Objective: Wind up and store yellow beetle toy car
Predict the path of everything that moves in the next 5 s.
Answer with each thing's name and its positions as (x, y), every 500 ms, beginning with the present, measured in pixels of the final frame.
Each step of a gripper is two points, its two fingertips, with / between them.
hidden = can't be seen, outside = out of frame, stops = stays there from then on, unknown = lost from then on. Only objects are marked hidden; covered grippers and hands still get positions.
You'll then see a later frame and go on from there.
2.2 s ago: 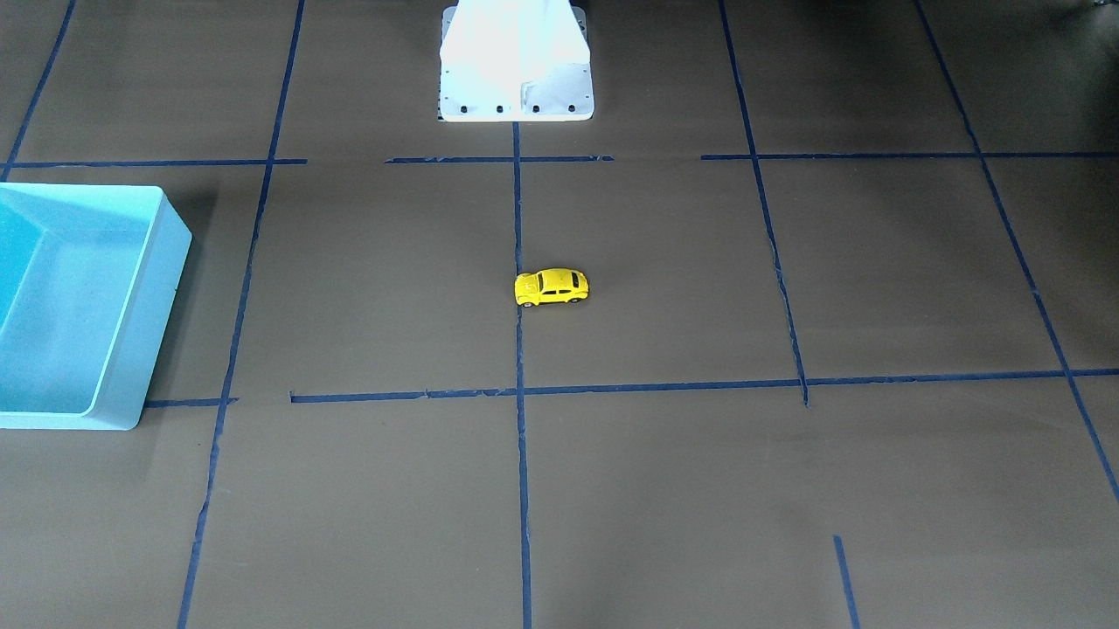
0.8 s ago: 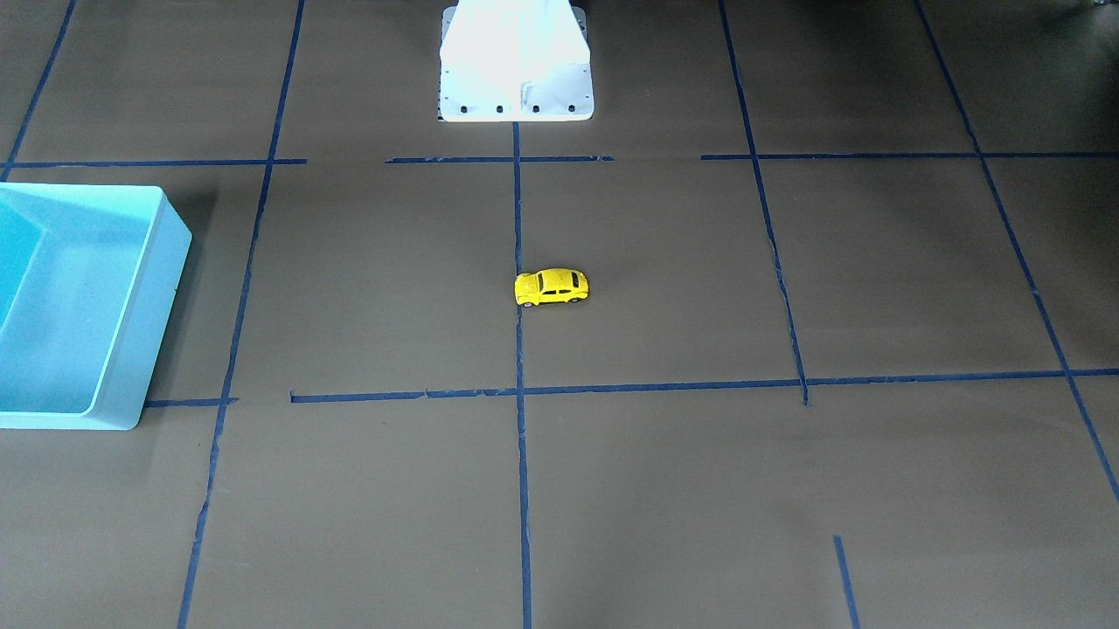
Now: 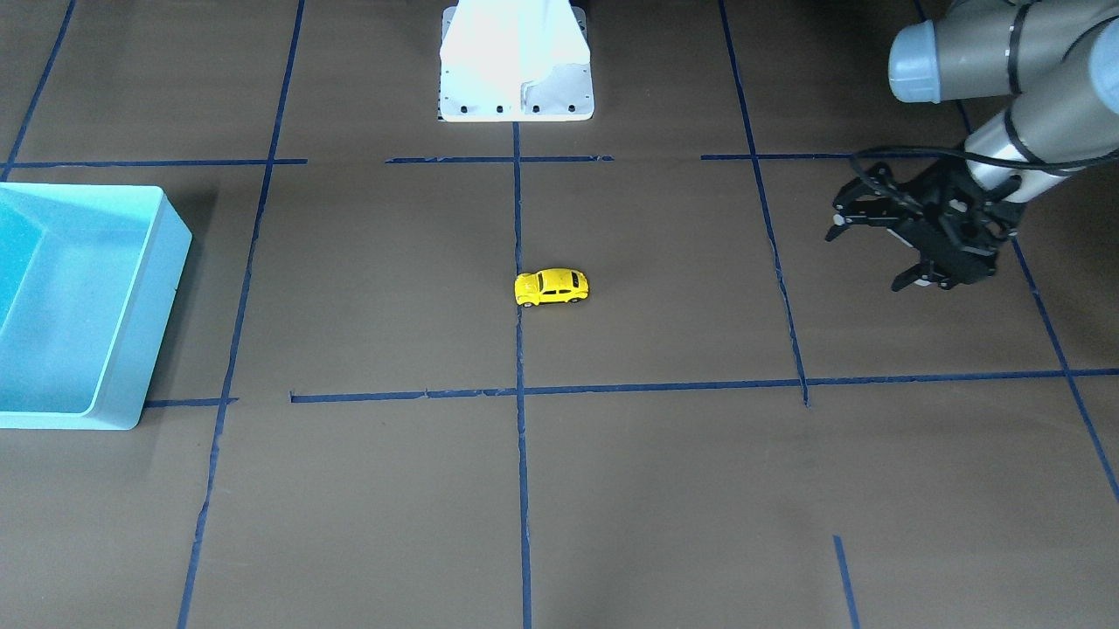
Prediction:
yellow beetle toy car: (551, 287) (551, 287) (551, 287) (551, 287) (551, 287) (551, 287) (551, 287) (551, 287) (551, 287) (548, 286) (523, 283)
robot's left gripper: (905, 284)/(843, 240) (714, 266)/(669, 211) (540, 249)/(510, 192) (504, 233)/(487, 175) (530, 264)/(534, 207) (520, 294)/(523, 240) (519, 299)/(521, 247) (528, 307)/(530, 256) (530, 311)/(531, 263) (530, 307)/(531, 277) (506, 306)/(507, 276)

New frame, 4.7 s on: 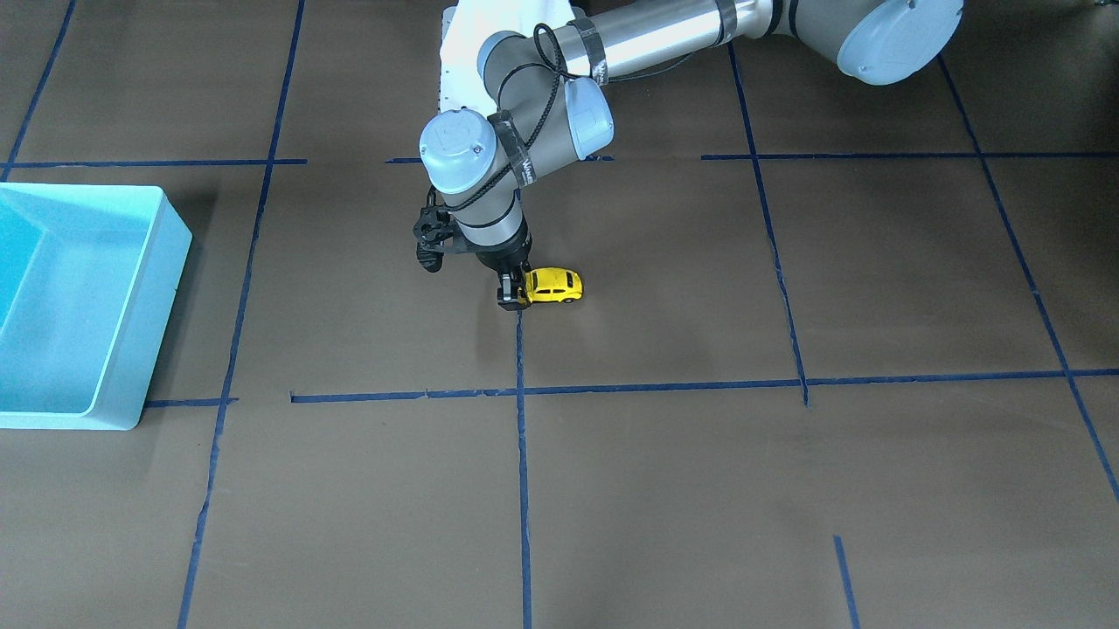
yellow beetle toy car: (546, 285) (502, 281) (478, 276) (479, 284) (488, 295) (495, 296) (502, 297) (510, 296) (519, 296) (530, 296) (542, 297)
robot's left gripper: (524, 306)/(525, 277) (481, 302)/(482, 272) (449, 290)/(452, 260) (459, 301)/(462, 272) (466, 311)/(471, 283) (473, 311)/(478, 282) (478, 311)/(482, 282) (486, 314)/(490, 285) (496, 312)/(499, 283) (506, 312)/(508, 282) (518, 314)/(520, 285)

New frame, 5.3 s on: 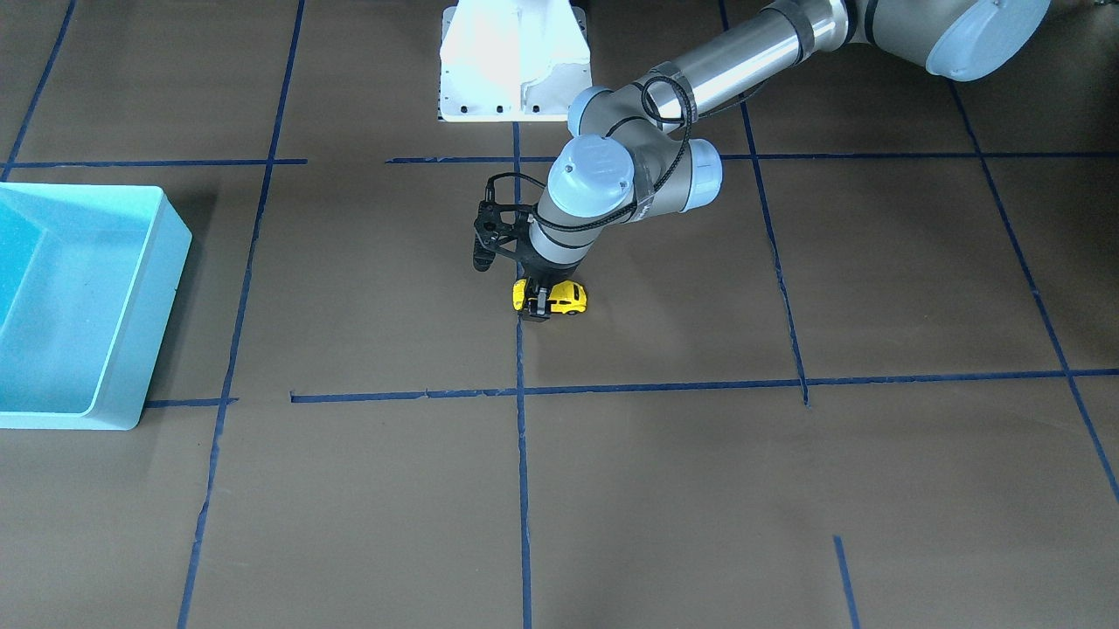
yellow beetle toy car: (549, 297) (563, 296) (577, 295) (590, 294) (600, 292) (610, 291) (606, 288) (510, 283) (352, 276) (224, 271) (224, 271)
robot's left gripper: (525, 314)/(528, 285) (539, 314)/(541, 285) (549, 312)/(551, 282) (565, 311)/(567, 282) (582, 309)/(584, 279) (590, 307)/(592, 277) (591, 308)/(593, 277) (593, 318)/(597, 265) (600, 322)/(602, 269) (627, 335)/(624, 279) (669, 350)/(657, 293)

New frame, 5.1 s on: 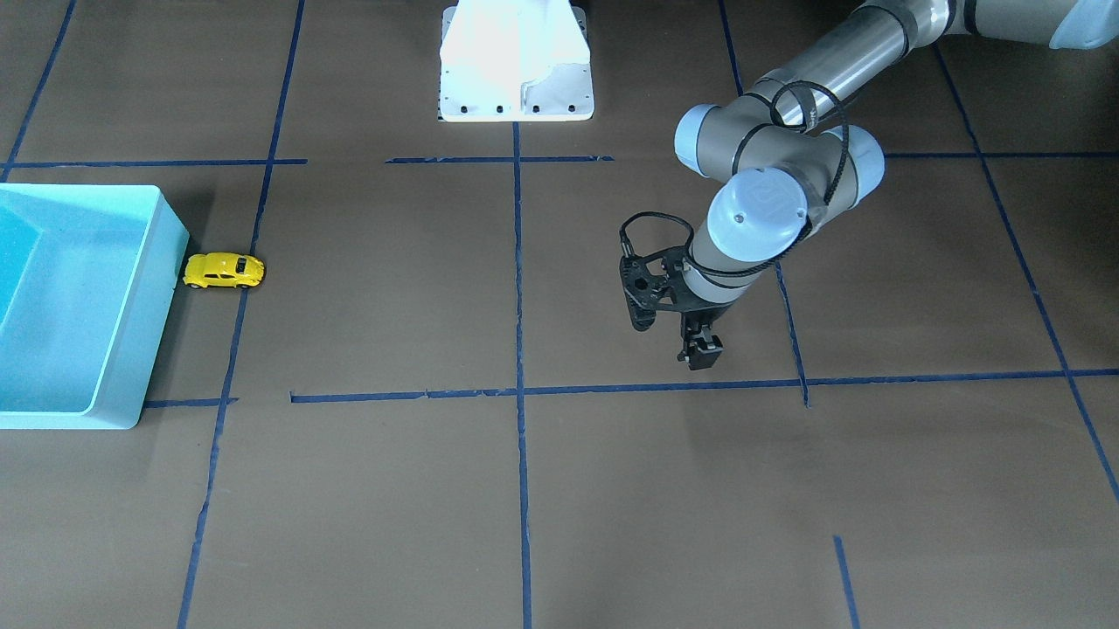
robot's left gripper: (682, 356)/(668, 299) (790, 396)/(754, 337) (903, 404)/(844, 354) (1081, 386)/(1003, 357) outside outside outside stops
robot's right gripper: outside outside outside outside (58, 227)/outside (115, 229)/(62, 289) (179, 223)/(145, 282) (199, 226)/(173, 281) (213, 237)/(192, 289) (228, 236)/(210, 287) (235, 232)/(219, 283)

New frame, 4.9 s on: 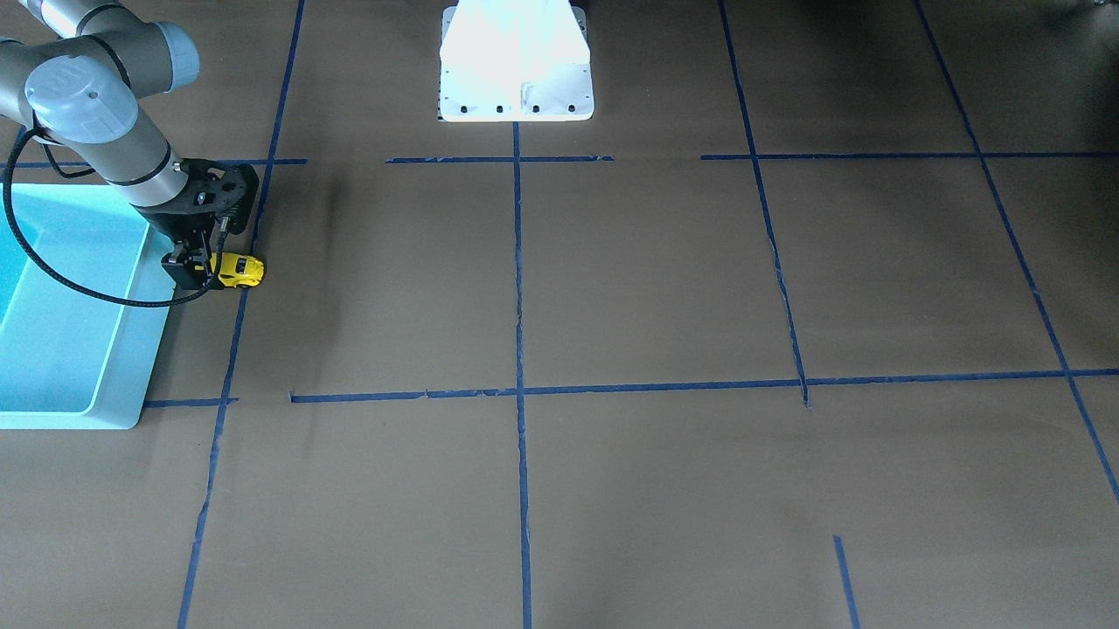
yellow beetle toy car: (224, 271) (224, 271) (224, 271) (229, 262) (236, 247) (197, 236) (125, 228) (54, 219) (55, 248) (66, 277) (76, 281)
robot's right gripper: (234, 232)/(219, 284) (232, 234)/(217, 285) (230, 236)/(215, 287) (230, 252)/(223, 277) (242, 238)/(234, 263) (213, 199)/(201, 226) (101, 191)/(87, 218) (46, 198)/(32, 225) (64, 247)/(50, 273) (71, 263)/(57, 289) (85, 268)/(73, 294)

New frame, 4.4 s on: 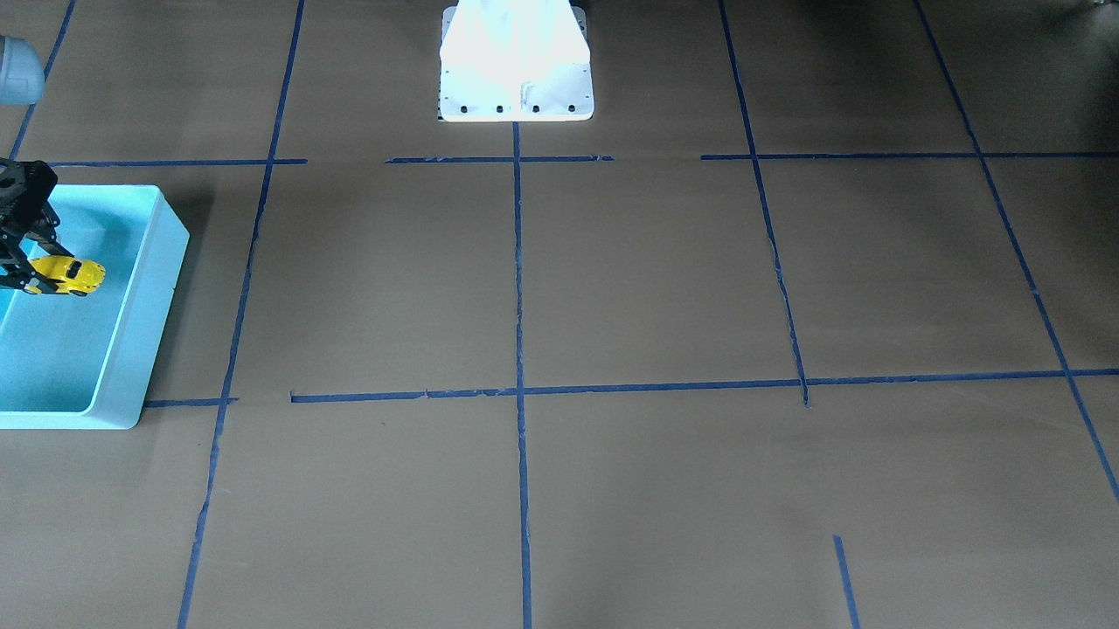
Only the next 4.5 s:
yellow beetle toy car: (65, 276) (74, 280) (84, 285) (92, 295) stops
robot's right gripper: (69, 260)/(55, 286) (84, 268)/(72, 294) (88, 268)/(76, 296) (89, 254)/(66, 306) (70, 244)/(40, 299) outside outside outside outside outside

